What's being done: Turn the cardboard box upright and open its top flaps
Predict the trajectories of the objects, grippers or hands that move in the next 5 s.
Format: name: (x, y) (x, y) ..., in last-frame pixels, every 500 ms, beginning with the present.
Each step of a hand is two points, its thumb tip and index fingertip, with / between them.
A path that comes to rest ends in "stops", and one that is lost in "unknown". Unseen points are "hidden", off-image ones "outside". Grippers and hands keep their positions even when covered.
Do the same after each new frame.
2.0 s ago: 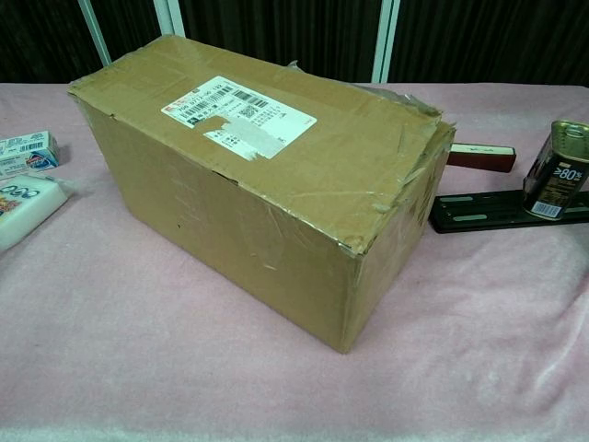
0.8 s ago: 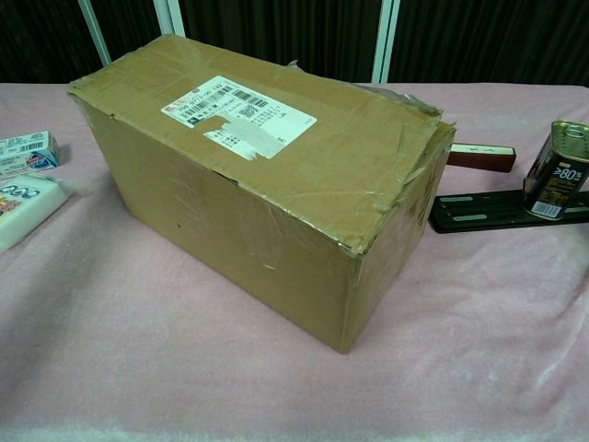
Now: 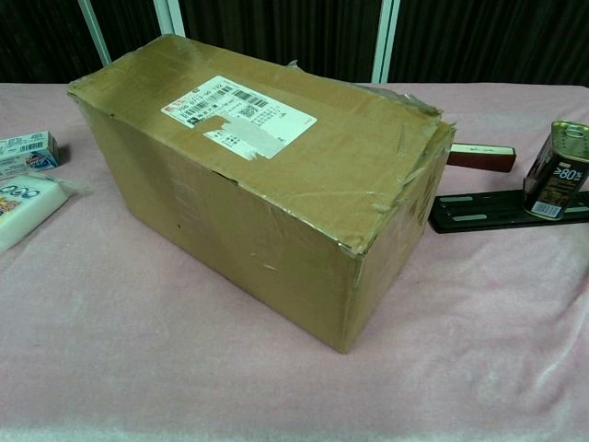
brown cardboard box: (262, 182) (262, 182) (259, 182) (269, 175) (267, 173) (254, 173) (245, 212) (260, 214) stops
left robot hand: outside (162, 18)/(182, 35) (158, 30)/(169, 35) outside outside outside outside outside outside outside outside
right robot hand: outside outside outside outside outside outside outside outside outside (433, 203)/(398, 52) (416, 206)/(385, 41)

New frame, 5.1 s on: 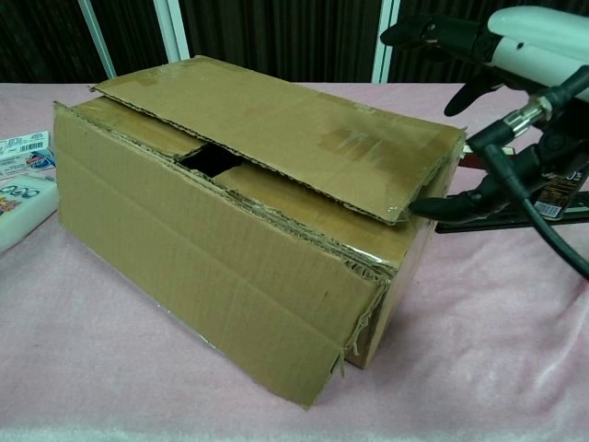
brown cardboard box: (260, 214) (260, 212) (261, 208) (267, 195) (260, 212) (260, 212) (260, 212) (260, 214) (267, 222) (221, 219) (215, 217)
left robot hand: outside outside outside outside outside outside (102, 17)/(181, 57) (235, 84)/(258, 130) (254, 112)/(271, 161) (241, 88)/(241, 141) (224, 26)/(200, 59)
right robot hand: (411, 207)/(382, 39) (389, 200)/(381, 38) (380, 153)/(405, 2) outside outside outside outside outside outside outside outside

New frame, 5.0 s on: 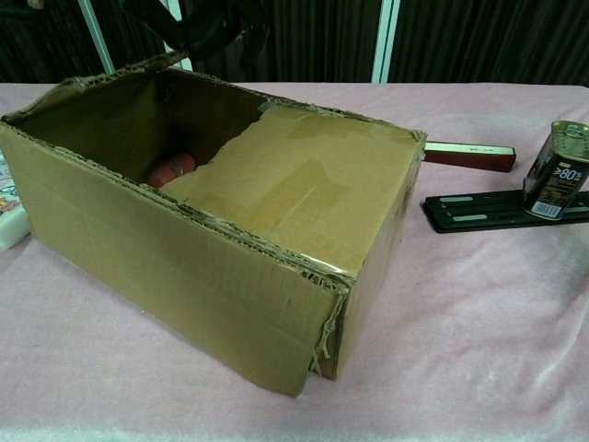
right robot hand: outside outside outside outside outside outside outside (335, 46)/(278, 37) (246, 108)/(200, 106) (252, 143)/(221, 141) (256, 115)/(220, 110)

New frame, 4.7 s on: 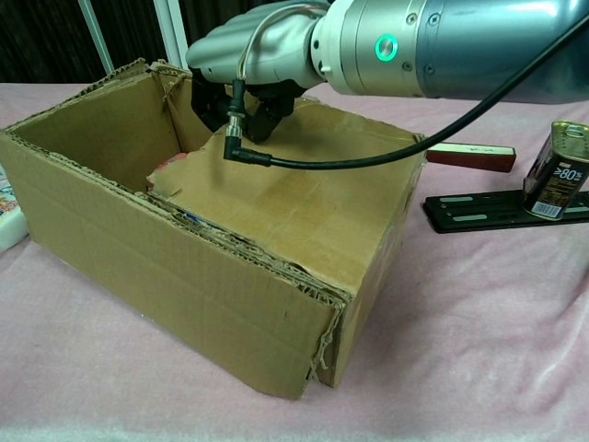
brown cardboard box: (215, 219) (216, 216) (218, 211) (219, 209) (221, 206) (222, 205) (220, 203) (220, 203) (221, 204) (222, 207) (236, 208)
right robot hand: (252, 138)/(221, 134) (259, 100)/(219, 94) (294, 67)/(248, 53) (317, 57)/(272, 40) (334, 48)/(289, 27) (345, 50)/(304, 15) (358, 52)/(322, 3) (367, 20)/(336, 0) outside outside outside

